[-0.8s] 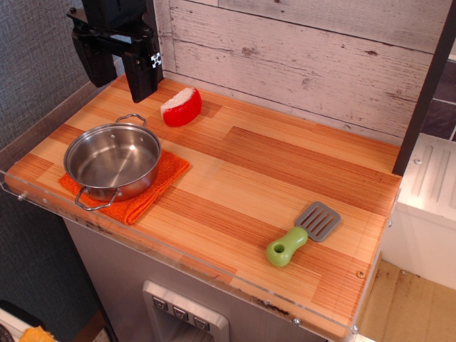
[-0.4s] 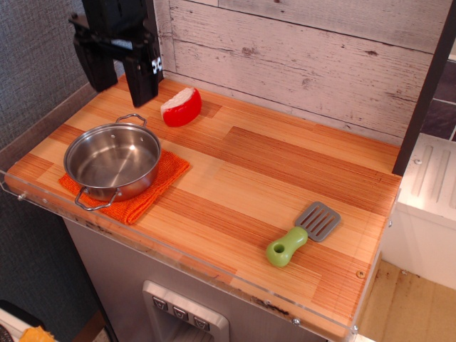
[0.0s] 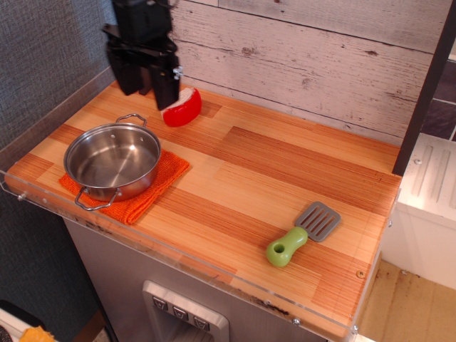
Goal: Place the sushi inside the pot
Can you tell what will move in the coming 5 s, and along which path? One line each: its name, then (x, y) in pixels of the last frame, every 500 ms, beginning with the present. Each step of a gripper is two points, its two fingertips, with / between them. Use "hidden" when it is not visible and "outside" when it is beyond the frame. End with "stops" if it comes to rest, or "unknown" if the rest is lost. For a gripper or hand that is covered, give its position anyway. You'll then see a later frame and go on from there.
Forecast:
red and white sushi: (181, 108) (181, 108) (181, 108) (173, 106) (180, 88) (144, 95) (93, 126) (104, 158) (114, 165) (119, 167) (119, 166)
black robot gripper: (131, 92)/(167, 106) (147, 94)/(183, 108) (163, 95)/(198, 109) (163, 100)/(189, 111) (170, 81)/(198, 92) (132, 87)/(162, 97) (81, 118)/(113, 130) (86, 122)/(122, 136) (109, 108)/(148, 123) (119, 101)/(162, 116) (120, 100)/(165, 114)

